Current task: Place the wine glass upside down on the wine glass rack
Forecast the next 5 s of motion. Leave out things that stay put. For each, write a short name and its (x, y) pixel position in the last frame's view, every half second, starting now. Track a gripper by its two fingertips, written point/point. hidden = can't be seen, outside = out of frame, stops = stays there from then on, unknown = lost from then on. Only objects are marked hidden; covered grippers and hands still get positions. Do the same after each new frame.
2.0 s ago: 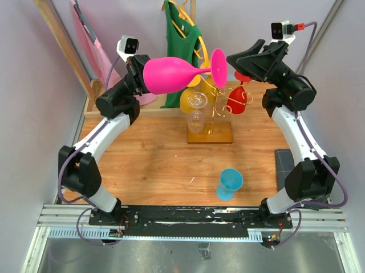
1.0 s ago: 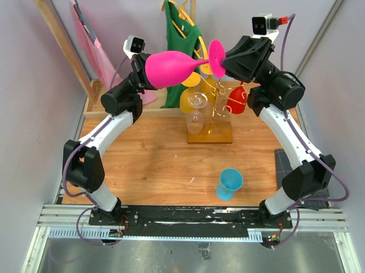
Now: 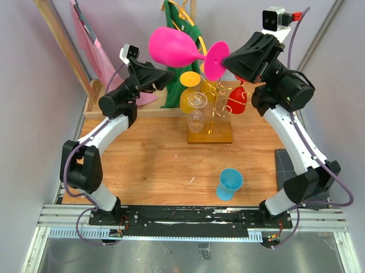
pink wine glass: (188, 52) (228, 34) (258, 55) (265, 85) (259, 95) (253, 100) (248, 97) (243, 99) (239, 102) (239, 103) (239, 107)
robot's left gripper: (174, 73)/(165, 70) (165, 78)/(156, 76) (165, 79)/(156, 77) stops
robot's right gripper: (223, 58)/(222, 58) (245, 42)/(245, 42) (263, 57)/(263, 57) (269, 80)/(269, 81) (264, 87)/(265, 87) (259, 90)/(259, 90) (255, 86)/(255, 86) (252, 88)/(252, 88) (246, 91)/(246, 91) (246, 91)/(246, 92) (246, 98)/(246, 99)

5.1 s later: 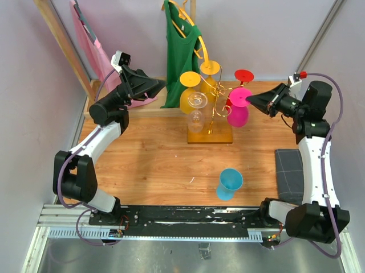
pink wine glass: (239, 107) (245, 105) (246, 104) (246, 108) stops
robot's left gripper: (166, 82)/(158, 80) (166, 82)/(158, 80) (166, 82)/(158, 80) (166, 83)/(159, 81) (170, 88)/(167, 88) (193, 109)/(196, 112) (218, 163)/(222, 168) (216, 171)/(221, 179) (222, 172)/(227, 182) (227, 179)/(231, 189) (230, 185)/(232, 189)
robot's right gripper: (247, 98)/(247, 99) (254, 96)/(254, 96) (255, 94)/(255, 94) (259, 93)/(260, 99) (272, 87)/(275, 94) (274, 86)/(276, 93) (273, 86)/(276, 94) (272, 88)/(275, 95) stops

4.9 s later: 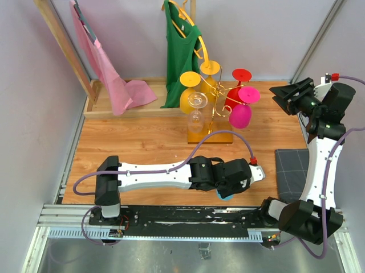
blue wine glass: (229, 184) (228, 183) (218, 160) (215, 136) (225, 123) (225, 104) (206, 85) (187, 67) (180, 63) (176, 66) (172, 58)
robot's left gripper: (230, 184)/(232, 190) (232, 187)/(232, 187) (224, 167)/(224, 167) (168, 135)/(168, 135) (190, 124)/(190, 124) (212, 112)/(212, 112) (200, 84)/(200, 84) (170, 63)/(170, 63) (155, 63)/(155, 63) (147, 63)/(147, 63) (141, 56)/(141, 56)
robot's right gripper: (271, 89)/(274, 96) (271, 89)/(274, 97) (271, 89)/(274, 97) (272, 88)/(274, 95) (272, 88)/(274, 96) (271, 89)/(273, 96) (271, 89)/(273, 96) (272, 87)/(274, 94) (271, 78)/(274, 84) (242, 67)/(244, 68) (224, 62)/(218, 60)

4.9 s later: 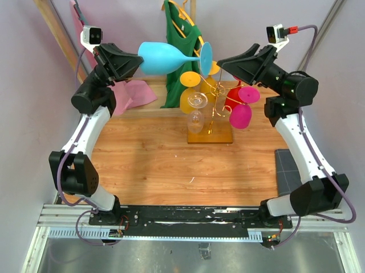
blue wine glass: (172, 59) (167, 54) (167, 56) (169, 56) (179, 54) (212, 51) (251, 61) (264, 87) (253, 114) (240, 119) (237, 117)
robot's left gripper: (142, 56)/(142, 56) (136, 54)/(136, 54) (134, 57)/(134, 57) (139, 57)/(131, 58) (146, 61)/(132, 63) (150, 74)/(139, 77) (151, 76)/(141, 79) (153, 78)/(144, 82) (152, 81)/(143, 84) (150, 83)/(141, 88) (150, 83)/(141, 89)
robot's right gripper: (223, 64)/(218, 62) (217, 60)/(206, 58) (207, 58)/(198, 56) (198, 59)/(197, 59) (199, 60)/(198, 60) (231, 61)/(230, 60) (249, 67)/(250, 67) (262, 88)/(263, 89) (247, 114)/(248, 114) (236, 111)/(237, 112) (238, 106)/(238, 107)

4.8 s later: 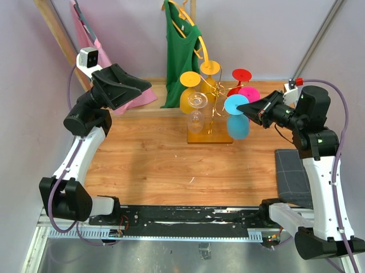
blue wine glass: (237, 117) (235, 119) (234, 116) (230, 112) (222, 109) (218, 110) (219, 116) (224, 121) stops
robot's left gripper: (150, 83)/(141, 89) (150, 83)/(141, 89) (150, 83)/(141, 89) (150, 83)/(142, 89) (151, 83)/(143, 89) (151, 83)/(143, 88) (152, 83)/(144, 89) (152, 84)/(144, 89) (152, 85)/(144, 90) (153, 84)/(145, 89) (155, 79)/(152, 84)
robot's right gripper: (238, 107)/(238, 108) (238, 107)/(238, 107) (237, 104)/(237, 104) (234, 100)/(234, 100) (227, 96)/(227, 97) (219, 100)/(219, 101) (222, 109)/(222, 109) (227, 113)/(227, 114) (229, 115)/(229, 117) (231, 118)/(233, 124) (249, 113)/(258, 118)

